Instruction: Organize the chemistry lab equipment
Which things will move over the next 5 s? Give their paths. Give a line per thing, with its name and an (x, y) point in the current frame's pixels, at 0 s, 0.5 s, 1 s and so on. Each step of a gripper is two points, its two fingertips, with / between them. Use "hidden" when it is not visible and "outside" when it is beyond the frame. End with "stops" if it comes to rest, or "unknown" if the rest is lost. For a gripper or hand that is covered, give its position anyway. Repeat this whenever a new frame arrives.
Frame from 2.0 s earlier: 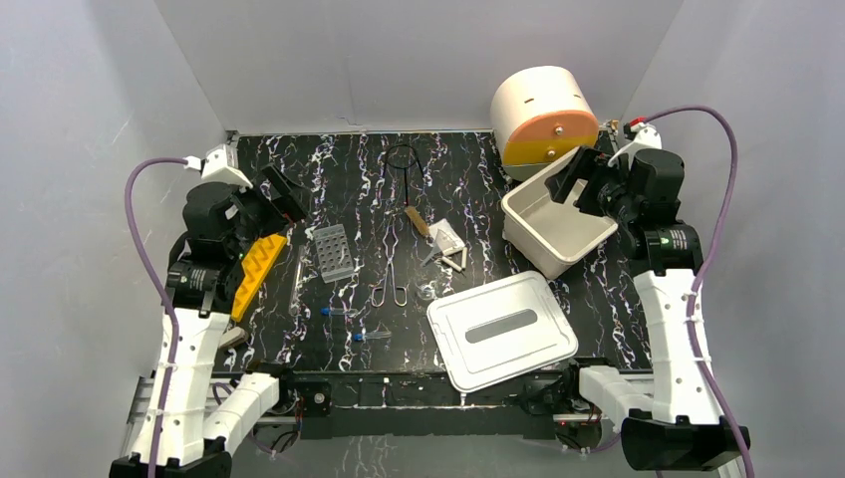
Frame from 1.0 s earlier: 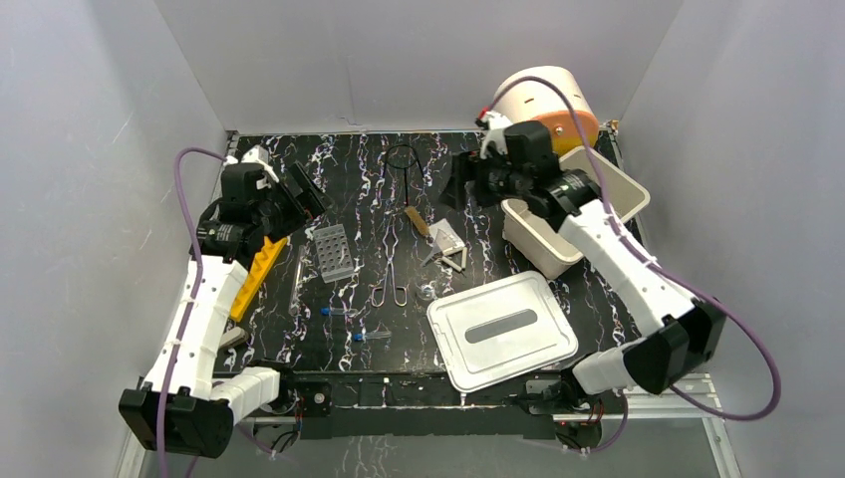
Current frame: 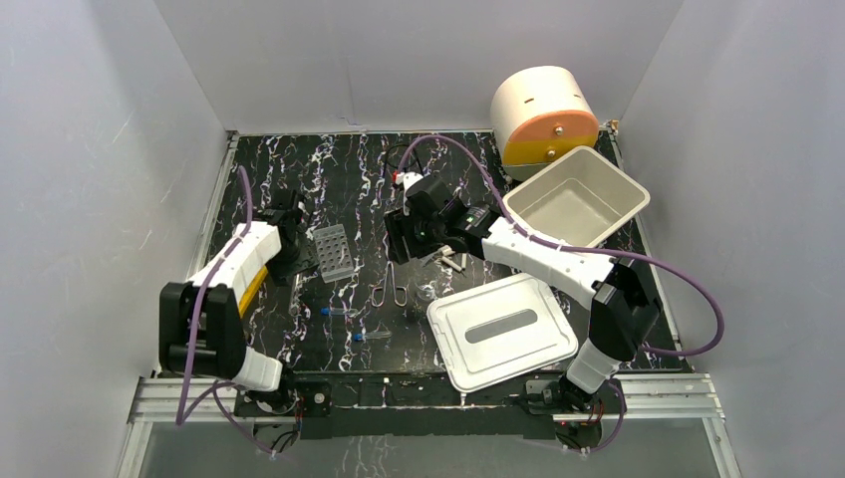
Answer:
clear glass test tube: (296, 277) (296, 280) (303, 284) (310, 287) (307, 287) (325, 265) (347, 260) (350, 260) (357, 252) (367, 238) (362, 240)
robot's left gripper: (288, 284)/(307, 274) (290, 268)/(307, 264) (301, 263)/(311, 262) (305, 261)/(310, 260) (299, 257)/(304, 256) (320, 238)/(324, 235) (339, 233)/(342, 229) (340, 232)/(344, 228) (341, 233)/(359, 215) (354, 231)/(360, 224) (354, 235)/(357, 231)
robot's right gripper: (390, 256)/(411, 247) (387, 252)/(408, 242) (384, 254)/(405, 243) (382, 254)/(403, 243) (379, 256)/(401, 245) (354, 256)/(374, 247) (338, 256)/(357, 252) (340, 259)/(346, 259) (354, 264)/(358, 262) (363, 259)/(366, 255) (365, 260)/(368, 255)

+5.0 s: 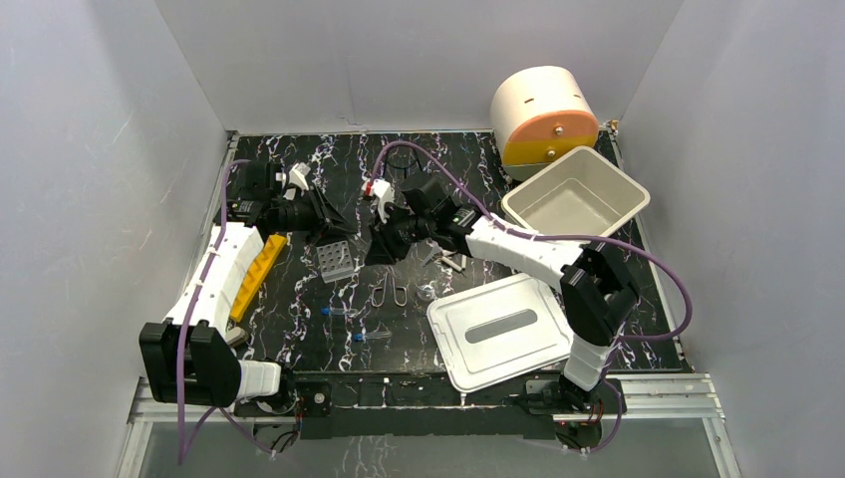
clear glass test tube: (362, 240) (344, 225) (290, 213) (251, 206) (243, 212) (247, 219) (248, 218) (249, 216) (250, 215) (250, 215) hidden
robot's left gripper: (354, 235)/(357, 231) (340, 222)/(344, 219) (278, 193)/(284, 190) (222, 187)/(228, 183) (221, 195)/(227, 191) (230, 212)/(235, 208) (235, 206)/(240, 203) (239, 208)/(244, 205) (226, 205)/(260, 186) (232, 153)/(269, 134) (330, 213)/(361, 204)
robot's right gripper: (365, 260)/(368, 255) (362, 256)/(376, 238) (399, 198)/(424, 183) (405, 210)/(428, 196) (415, 217)/(438, 206) (414, 216)/(436, 206) (415, 216)/(437, 206) (417, 217)/(439, 207) (416, 218)/(439, 209) (420, 210)/(445, 203) (428, 224)/(453, 219)

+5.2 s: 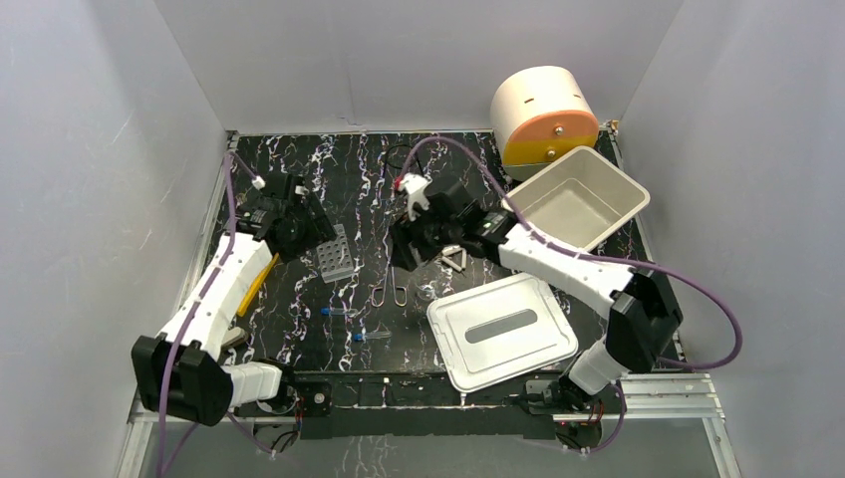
blue-capped tube: (341, 312) (341, 312) (341, 312) (341, 312) hidden hidden hidden (383, 246) (383, 236) (379, 241) (376, 241)
robot's left gripper: (304, 251)/(331, 237) (254, 193)/(287, 173) (243, 186)/(283, 164) (242, 186)/(283, 165) (245, 189)/(286, 167) (256, 178)/(296, 153) (289, 185)/(324, 157) (343, 221)/(367, 198) (368, 231)/(381, 218) (373, 235)/(377, 231) (375, 237)/(377, 235)
robot's right gripper: (390, 262)/(410, 245) (348, 312)/(362, 292) (340, 313)/(351, 295) (341, 316)/(347, 304) (344, 312)/(346, 308) (353, 308)/(354, 305) (379, 280)/(381, 277) (388, 238)/(391, 236) (382, 242)/(385, 240) (381, 245)/(383, 243) (378, 250)/(386, 243)

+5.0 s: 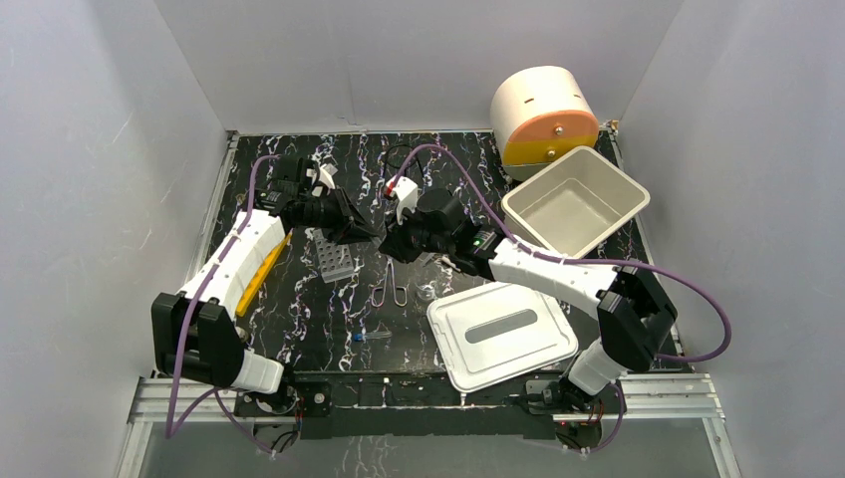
blue-capped tube: (378, 242) (363, 237) hidden hidden hidden hidden hidden hidden (341, 215) stops
robot's left gripper: (375, 237)/(377, 235) (357, 228)/(361, 227) (324, 216)/(328, 215) (329, 212)/(333, 211) (331, 216)/(335, 216) (335, 221)/(338, 220) (339, 212)/(343, 211) (327, 216)/(350, 212) (322, 182)/(359, 174) (301, 160)/(342, 147) (302, 164)/(342, 150)
robot's right gripper: (380, 247)/(382, 245) (378, 249)/(396, 235) (401, 244)/(421, 234) (411, 249)/(431, 239) (412, 254)/(432, 245) (418, 262)/(439, 254) (423, 261)/(443, 254) (423, 261)/(444, 254) (413, 263)/(435, 251) (365, 308)/(377, 282) (376, 339)/(381, 318)

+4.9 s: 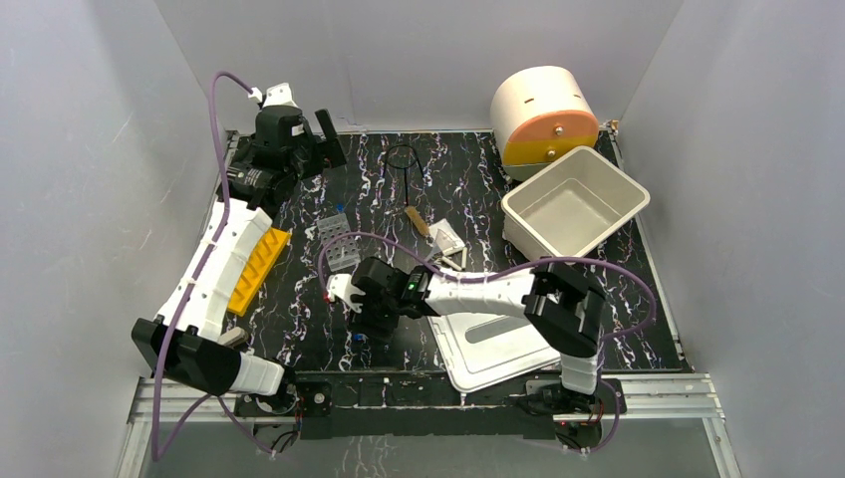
blue-capped tube: (372, 335) hidden hidden hidden (399, 251) (408, 232) (409, 229) (407, 232) (406, 234) (405, 235) hidden
robot's left gripper: (299, 162)/(340, 148) (305, 163)/(345, 150) (305, 165)/(346, 151) (303, 157)/(343, 139) (321, 176)/(354, 153) (370, 220)/(393, 200) (399, 218)/(411, 205) (402, 221)/(407, 217) (402, 226)/(407, 222) (404, 228)/(406, 227) (373, 218)/(376, 217)
robot's right gripper: (371, 336)/(376, 315) (376, 346)/(379, 328) (374, 338)/(375, 332) (377, 322)/(378, 318) (399, 255)/(402, 253) (412, 229)/(414, 227) (408, 234)/(410, 232) (407, 238)/(410, 236) (407, 240)/(410, 238) (406, 242)/(411, 238) (405, 240)/(422, 229)

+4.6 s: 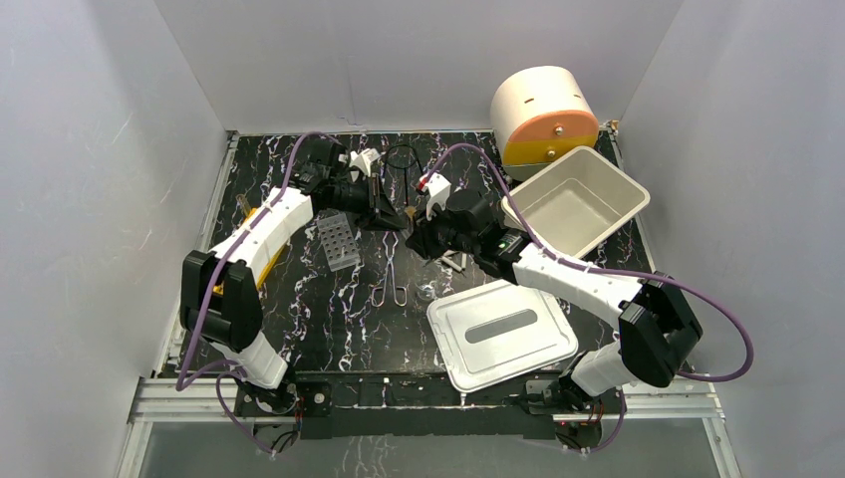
robot's left gripper: (404, 228)/(406, 227) (372, 218)/(375, 217) (328, 221)/(331, 221) (330, 205)/(334, 205) (337, 210)/(341, 210) (339, 211)/(342, 210) (337, 221)/(340, 220) (337, 221)/(341, 220) (336, 224)/(340, 223) stops
robot's right gripper: (406, 242)/(412, 238) (405, 240)/(423, 229) (408, 239)/(427, 229) (411, 241)/(430, 231) (414, 240)/(432, 230) (414, 239)/(433, 230) (415, 239)/(433, 230) (415, 240)/(434, 230) stops

